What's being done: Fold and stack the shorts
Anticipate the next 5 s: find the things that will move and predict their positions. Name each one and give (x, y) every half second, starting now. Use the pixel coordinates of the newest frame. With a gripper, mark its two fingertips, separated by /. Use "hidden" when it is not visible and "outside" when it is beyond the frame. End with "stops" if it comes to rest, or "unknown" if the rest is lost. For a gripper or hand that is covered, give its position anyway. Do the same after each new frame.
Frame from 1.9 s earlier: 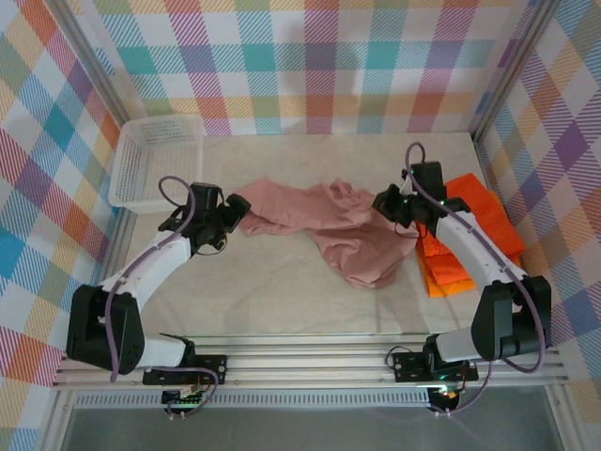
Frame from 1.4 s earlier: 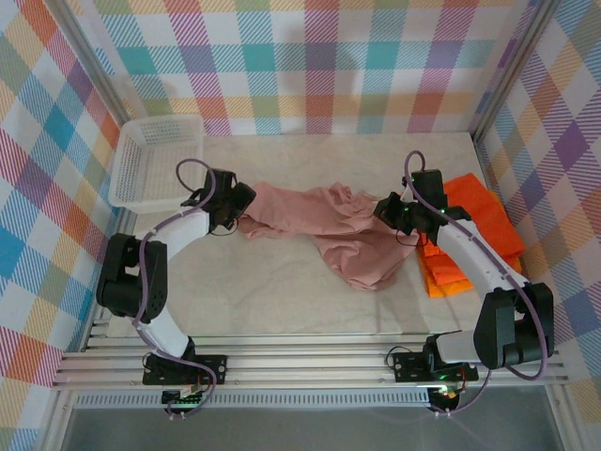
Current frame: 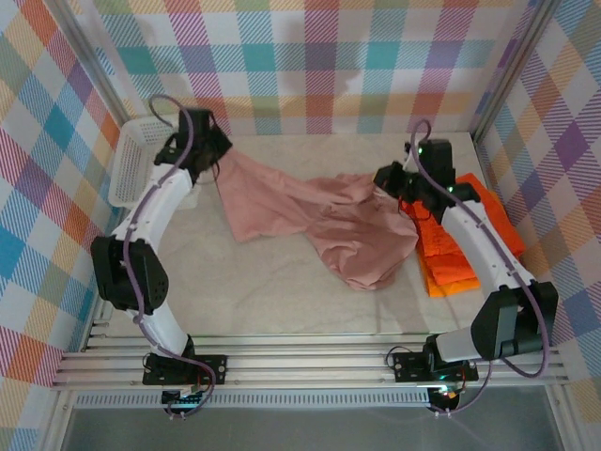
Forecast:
pink shorts: (316, 214) (284, 146) (263, 146) (272, 179) (291, 204) (310, 222) (313, 219) (315, 217) (315, 212) (312, 203) (307, 202)
robot's left gripper: (219, 143)/(219, 143) (153, 43)/(153, 42) (130, 69)/(130, 69) (99, 44)/(100, 44) (185, 51)/(186, 51) (230, 109)/(258, 91) (215, 224)/(241, 205) (238, 248)/(258, 237) (254, 230)/(254, 230) (231, 153)/(255, 142) (211, 217)/(241, 199)
robot's right gripper: (376, 178)/(376, 178) (386, 99)/(386, 99) (399, 129)/(400, 129) (366, 160)/(367, 160) (381, 177)/(382, 178) (375, 145)/(387, 157) (361, 175)/(383, 194) (354, 218)/(378, 229) (356, 233)/(380, 244) (359, 236)/(384, 248) (345, 248)/(369, 259)

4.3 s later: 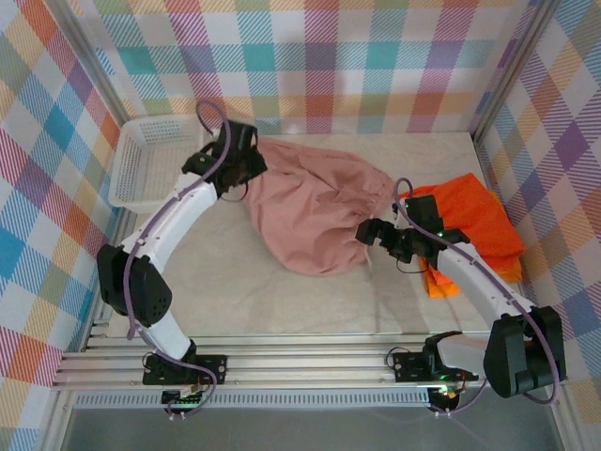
pink shorts: (315, 204) (309, 203) (304, 202) (298, 199) (295, 192) (305, 203) (307, 206) (304, 212) (298, 220) (292, 228) (291, 229)
robot's left gripper: (251, 165)/(254, 164) (217, 184)/(249, 169) (210, 236)/(238, 216) (207, 235)/(236, 216) (204, 234)/(229, 213) (225, 263)/(243, 246) (244, 258)/(249, 254) (209, 199)/(209, 199) (184, 241)/(209, 224) (192, 276)/(215, 257) (184, 287)/(198, 271)
robot's right gripper: (359, 235)/(384, 247) (350, 244)/(376, 253) (341, 250)/(357, 262) (341, 248)/(341, 248) (338, 188)/(338, 188) (336, 186)/(336, 186) (338, 193)/(338, 193) (362, 228)/(362, 229) (347, 270)/(356, 274) (339, 244)/(366, 247) (335, 217)/(358, 228)

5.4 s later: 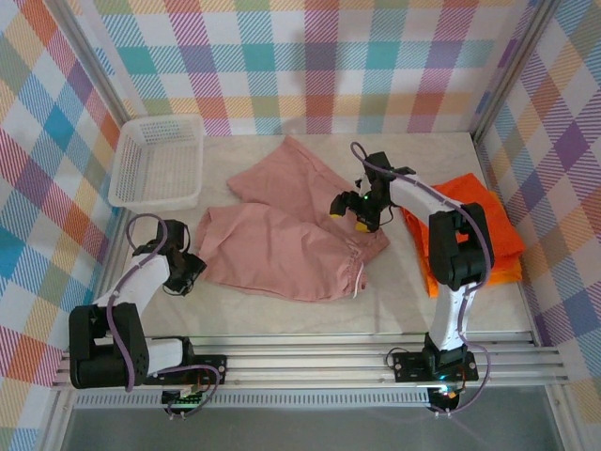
pink shorts: (291, 229) (290, 230) (289, 232) (289, 226) (293, 217) (293, 218) (293, 218) (293, 218) (295, 210) (299, 197) (261, 215)
robot's left gripper: (188, 285)/(198, 272) (190, 283)/(195, 276) (190, 270)/(190, 269) (190, 281)/(190, 281) (198, 285)/(199, 284) (201, 286)/(201, 286) (201, 285)/(201, 285) (202, 286)/(202, 286) (199, 281)/(199, 281) (173, 224)/(173, 224) (151, 197)/(151, 197)
robot's right gripper: (334, 216)/(355, 227) (334, 219)/(355, 230) (341, 218)/(362, 229) (345, 197)/(366, 207) (346, 176)/(368, 187) (363, 183)/(383, 199) (363, 248)/(380, 263) (358, 258)/(371, 270) (365, 264)/(365, 265) (376, 238)/(376, 238) (377, 227)/(377, 227)

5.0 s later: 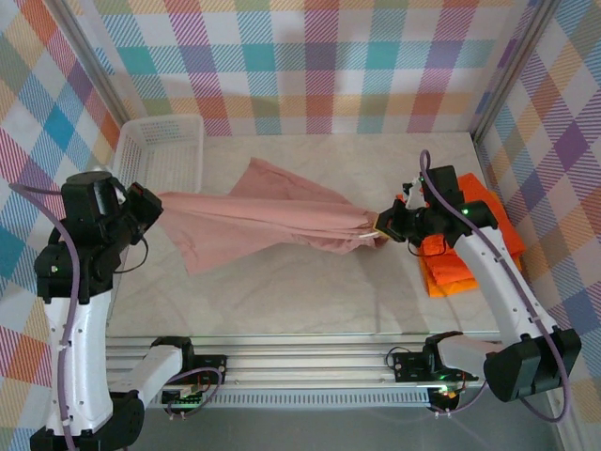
pink shorts: (261, 215) (277, 225) (284, 223) (291, 221) (297, 219) (297, 219) (295, 224) (285, 235) (274, 247) stops
robot's left gripper: (151, 198)/(151, 197) (184, 181)/(185, 181) (210, 160)/(210, 160) (228, 144)/(237, 137) (218, 159)/(243, 137) (241, 216)/(264, 197) (235, 241)/(259, 222) (216, 267)/(240, 244) (221, 270)/(244, 246) (217, 285)/(239, 261) (212, 284)/(234, 260)
robot's right gripper: (377, 227)/(377, 227) (384, 247)/(384, 247) (385, 242)/(385, 242) (386, 221)/(395, 233) (364, 194)/(382, 216) (355, 195)/(373, 216) (357, 197)/(375, 217) (338, 190)/(358, 208) (327, 217)/(346, 237) (339, 236)/(356, 259) (344, 224)/(360, 246)

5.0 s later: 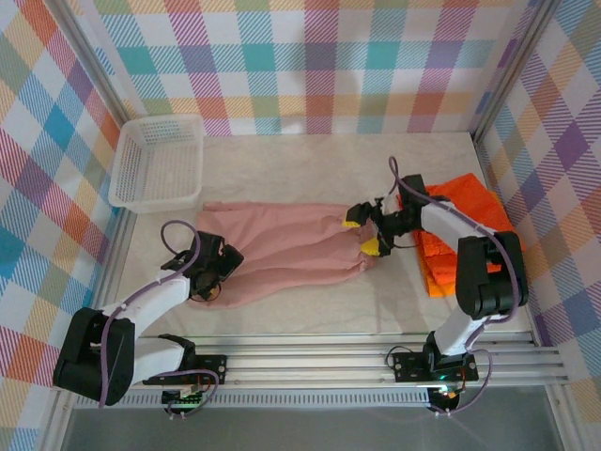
pink shorts: (276, 250) (276, 250) (276, 250) (276, 250) (276, 250) (276, 250) (276, 250) (286, 247) (333, 230) (345, 226) (336, 227)
robot's left gripper: (212, 284)/(234, 260) (210, 284)/(233, 260) (209, 284)/(232, 261) (209, 284)/(232, 261) (209, 284)/(232, 261) (209, 284)/(232, 261) (209, 284)/(232, 261) (204, 285)/(227, 261) (214, 271)/(234, 250) (258, 255)/(267, 248) (288, 262)/(289, 261)
robot's right gripper: (344, 225)/(360, 247) (347, 193)/(363, 214) (351, 201)/(367, 222) (349, 205)/(373, 214) (349, 235)/(374, 239) (352, 240)/(370, 241) (355, 243)/(360, 243) (369, 233)/(370, 233) (407, 187)/(409, 186) (410, 179)/(412, 177) (393, 182)/(395, 181)

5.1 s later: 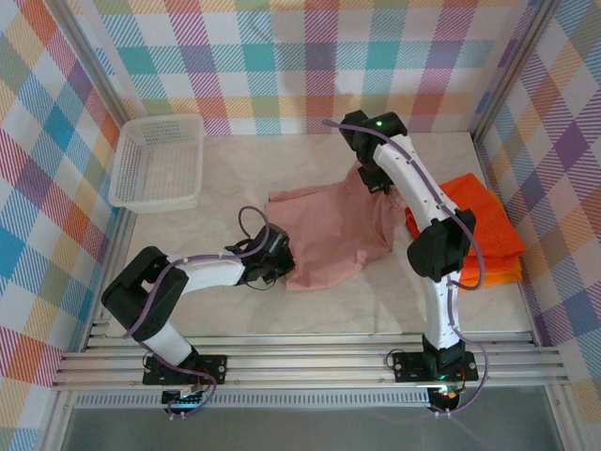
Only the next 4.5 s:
pink shorts: (334, 227) (326, 233) (320, 238) (318, 240) (316, 241) (315, 241) (315, 243) (313, 244) (310, 244) (308, 244)
robot's left gripper: (291, 264)/(291, 264) (294, 271)/(294, 271) (295, 271)/(295, 271) (295, 270)/(297, 269) (260, 264)/(281, 247) (290, 216)/(310, 195) (294, 228)/(311, 206) (267, 236)/(285, 215) (250, 216)/(267, 201) (263, 237)/(276, 226)
robot's right gripper: (391, 184)/(393, 182) (362, 186)/(364, 185) (326, 214)/(328, 213) (306, 233)/(312, 231) (281, 200)/(309, 203) (315, 207)/(338, 224) (322, 221)/(342, 243) (333, 235)/(352, 256) (293, 228)/(318, 228) (277, 267)/(298, 260)

